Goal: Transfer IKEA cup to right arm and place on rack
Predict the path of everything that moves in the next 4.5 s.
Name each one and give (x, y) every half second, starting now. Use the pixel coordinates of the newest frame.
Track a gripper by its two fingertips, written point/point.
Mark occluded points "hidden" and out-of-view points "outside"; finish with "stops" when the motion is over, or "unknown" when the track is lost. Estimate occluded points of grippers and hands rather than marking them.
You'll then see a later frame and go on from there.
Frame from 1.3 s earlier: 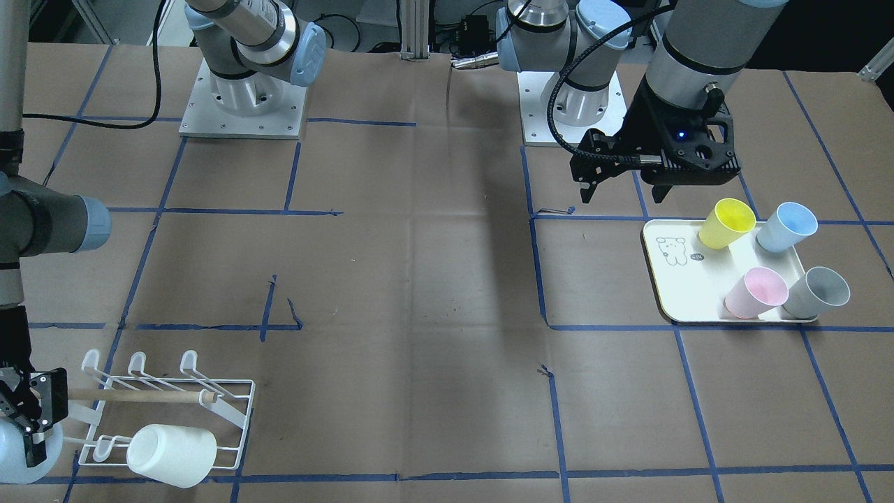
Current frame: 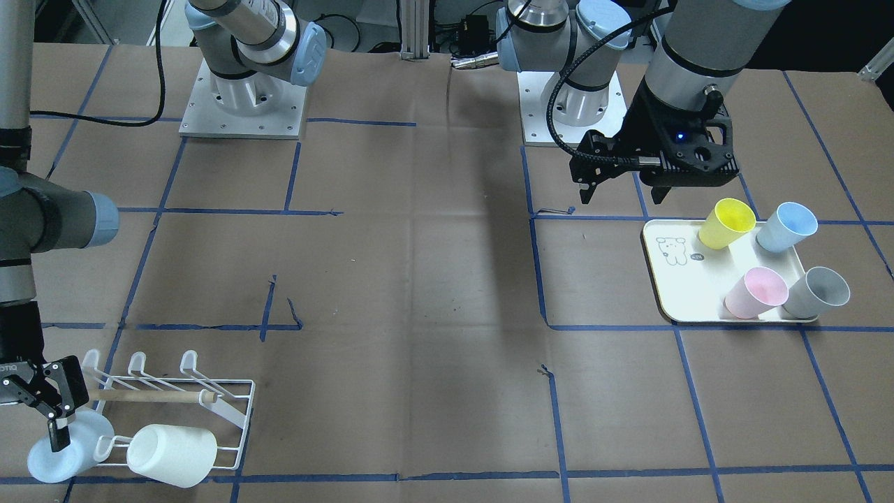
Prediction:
robot's right gripper: (57, 448)/outside (51, 437)/outside (67, 367)/outside (143, 262)/(80, 268) (213, 168)/(144, 170) (249, 156)/(180, 159) (272, 153)/(203, 157) stops

